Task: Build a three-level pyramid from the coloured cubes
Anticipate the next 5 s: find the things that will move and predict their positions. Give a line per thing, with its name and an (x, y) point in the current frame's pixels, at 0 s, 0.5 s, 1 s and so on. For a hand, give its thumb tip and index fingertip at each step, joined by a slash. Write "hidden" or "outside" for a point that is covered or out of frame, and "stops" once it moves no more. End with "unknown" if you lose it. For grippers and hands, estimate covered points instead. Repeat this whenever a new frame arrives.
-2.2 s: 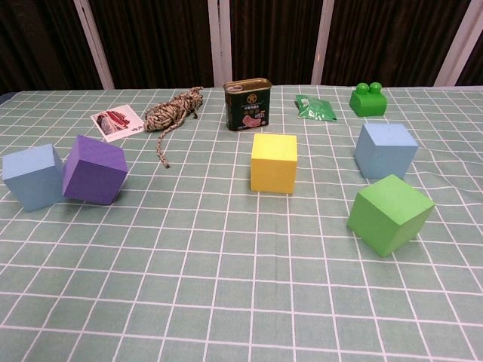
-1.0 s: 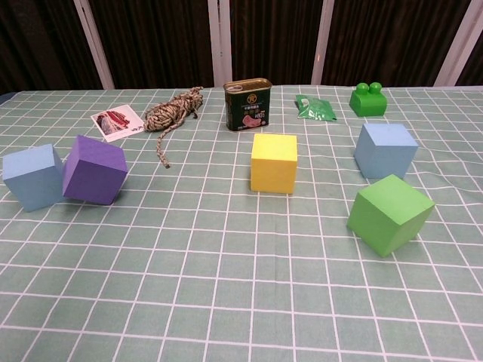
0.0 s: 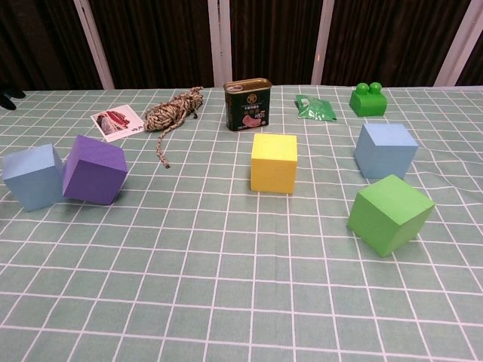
purple cube: (94, 170) (94, 170) (93, 172) (99, 170) (109, 166) (147, 152) (180, 147) (206, 150) (223, 155) (228, 158) (236, 161)
left robot hand: (0, 172)/(24, 96) (61, 181)/(82, 110) (85, 184)/(101, 119) (96, 181)/(111, 118) (108, 173)/(121, 112) (146, 160)/(154, 96) (180, 152)/(185, 95) (207, 153)/(213, 101) (226, 158)/(228, 106) (232, 160)/(233, 110) (240, 162)/(237, 110)

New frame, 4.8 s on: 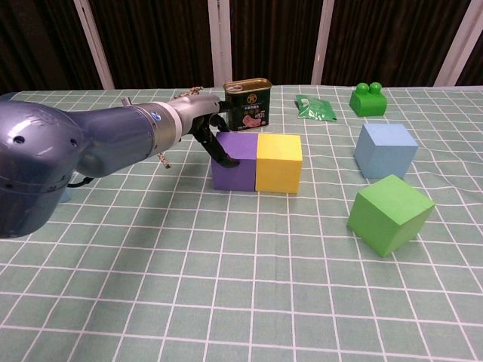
left robot hand: (239, 162)/(236, 110) (241, 163)/(239, 109) (231, 176)/(235, 115) (208, 164)/(215, 105) (166, 168)/(182, 118) (158, 183)/(177, 135) (171, 192)/(191, 144) (181, 197)/(201, 148) (188, 199)/(208, 150) (194, 201)/(213, 152) (196, 201)/(214, 152)

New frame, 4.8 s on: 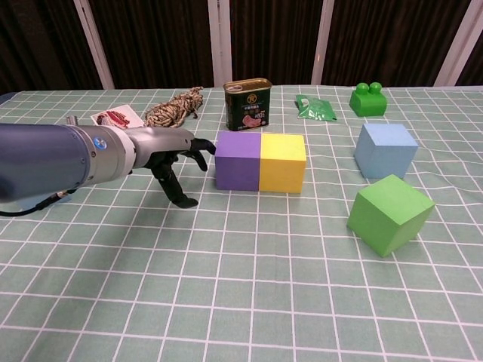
green cube: (389, 214) (389, 214) (389, 214) (389, 214) (389, 214) (389, 214) (389, 214) (389, 214) (393, 219) (397, 220) (390, 203)
left robot hand: (198, 203)/(216, 153) (193, 198)/(212, 149) (162, 164)/(182, 98) (40, 135)/(62, 37) outside outside outside outside outside outside outside
right robot hand: outside outside outside outside outside outside (469, 237)/(391, 157) (432, 237)/(360, 161) (423, 241)/(353, 172) (416, 235)/(359, 167) (404, 218)/(367, 152)

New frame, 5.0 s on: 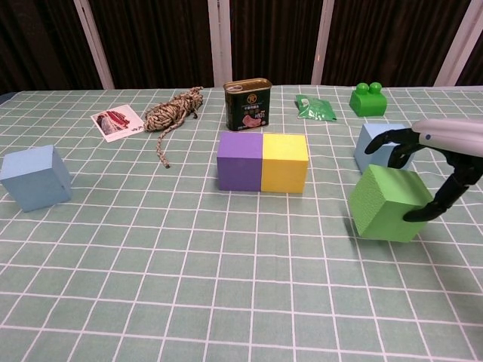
green cube: (390, 203) (393, 189) (390, 196) (390, 199) (390, 202) (378, 191) (373, 176) (369, 169) (361, 167) (352, 166) (346, 166)
right robot hand: (404, 218)/(367, 152) (404, 204)/(376, 140) (412, 213)/(380, 140) (409, 217)/(372, 142) (405, 215)/(369, 149) (392, 201)/(359, 141) (386, 185)/(356, 129) (380, 177)/(353, 125) (371, 174)/(347, 124) (362, 173)/(338, 125) (356, 172)/(331, 124)

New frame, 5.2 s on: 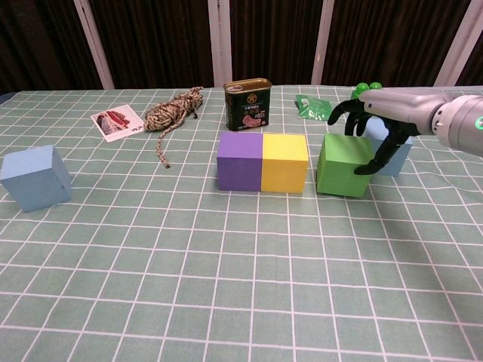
green cube: (344, 165) (341, 166) (337, 165) (333, 165) (328, 165) (325, 165) stops
right robot hand: (355, 171)/(329, 123) (352, 173)/(326, 124) (346, 172)/(322, 124) (342, 171)/(318, 124) (337, 172)/(312, 124) (334, 172)/(309, 125) (331, 173)/(308, 125) (331, 173)/(305, 119) (332, 173)/(304, 115) (343, 174)/(311, 110) (407, 163)/(377, 87)

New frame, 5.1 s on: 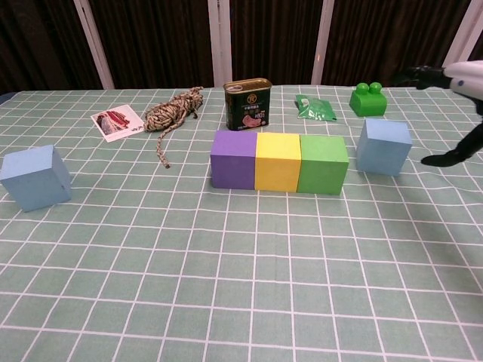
light blue cube: (383, 146) (383, 146) (383, 146) (383, 146) (383, 146) (386, 143) (387, 143) (386, 143) (390, 132) (389, 108) (375, 91)
right robot hand: (422, 161)/(393, 81) (460, 160)/(428, 84) (428, 148)/(400, 81) (395, 152)/(372, 93) (392, 149)/(375, 94) (398, 145)/(382, 90) (393, 150)/(375, 96) (387, 151)/(369, 97) (388, 140)/(372, 82) (388, 117)/(372, 53) (374, 102)/(356, 33)

